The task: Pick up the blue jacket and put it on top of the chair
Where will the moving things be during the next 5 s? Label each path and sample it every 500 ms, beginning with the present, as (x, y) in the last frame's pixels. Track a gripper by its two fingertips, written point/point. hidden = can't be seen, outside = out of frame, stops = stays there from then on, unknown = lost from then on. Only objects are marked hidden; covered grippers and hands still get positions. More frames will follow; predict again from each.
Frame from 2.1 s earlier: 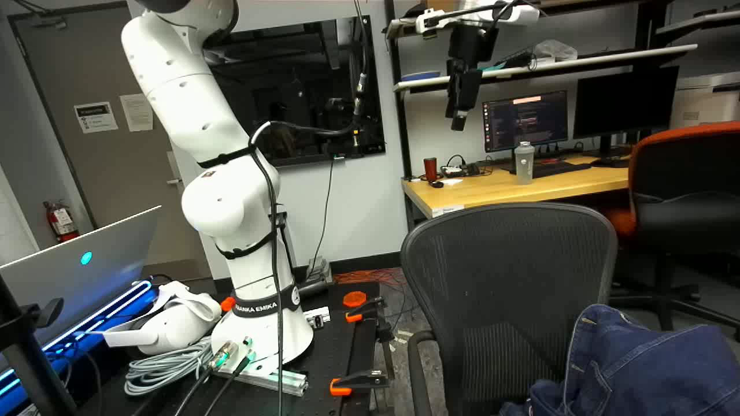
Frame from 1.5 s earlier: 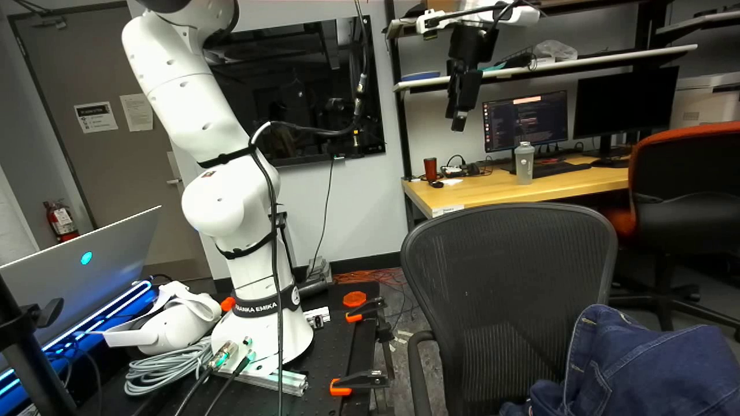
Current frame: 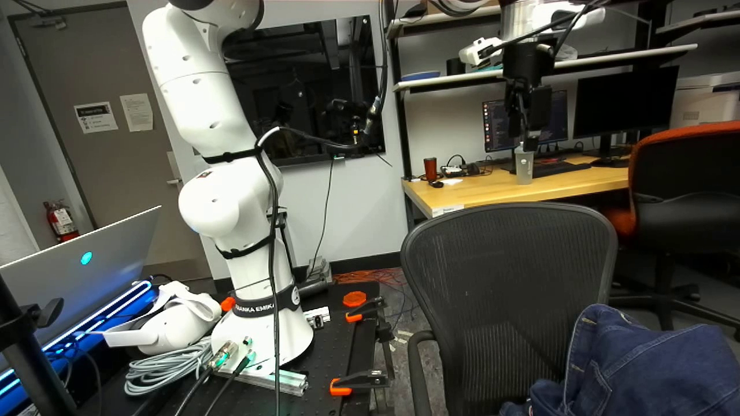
gripper: (531, 150)/(516, 138) (536, 157)/(520, 145) (561, 211)/(537, 199) (610, 241)/(575, 229) (625, 250)/(589, 236) (613, 266)/(574, 251) (611, 297)/(564, 281) (644, 310)/(590, 302) (637, 322)/(586, 311) (628, 329)/(583, 316) (656, 333)/(612, 321)

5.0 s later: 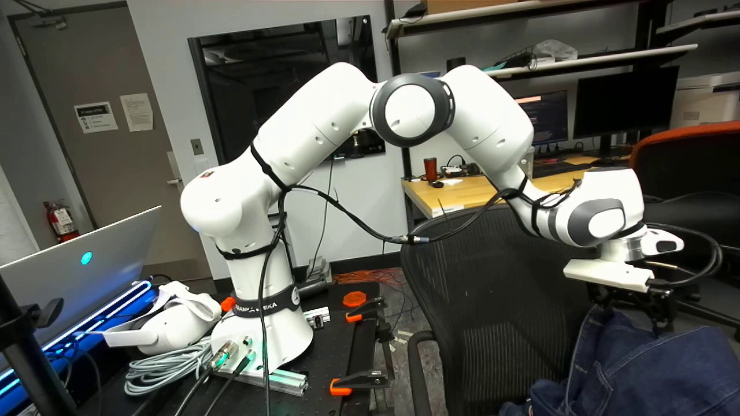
blue denim jacket: (638, 378) (652, 387) (646, 371) (638, 353) (630, 335) (610, 297) (597, 267) (591, 278) (586, 294) (581, 310) (579, 314)
gripper: (656, 333)/(612, 321) (678, 349)/(659, 343) (679, 352)/(677, 351) (667, 308)/(665, 307) (670, 213)/(669, 213) (631, 134)/(630, 134) (590, 75)/(589, 75) (527, 58)/(526, 58) (504, 102)/(503, 102) (516, 124)/(501, 125) (533, 115)/(499, 116)

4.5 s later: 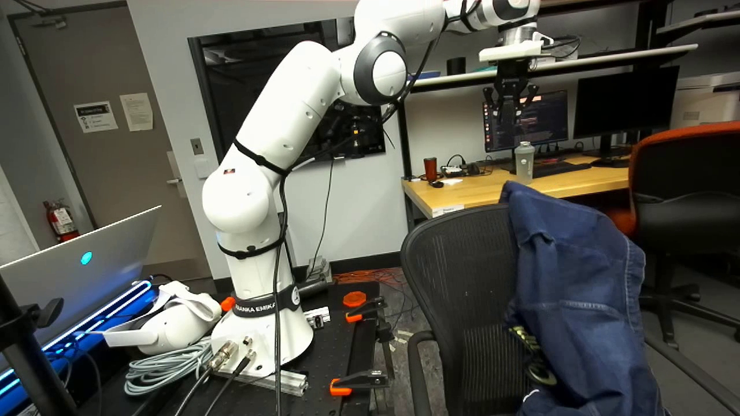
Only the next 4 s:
gripper: (515, 124)/(501, 124) (532, 116)/(499, 117) (549, 102)/(511, 104) (549, 104)/(510, 105) (549, 104)/(511, 106) (575, 94)/(535, 103) (595, 105)/(553, 117) (587, 118)/(546, 129) (587, 117)/(546, 128)

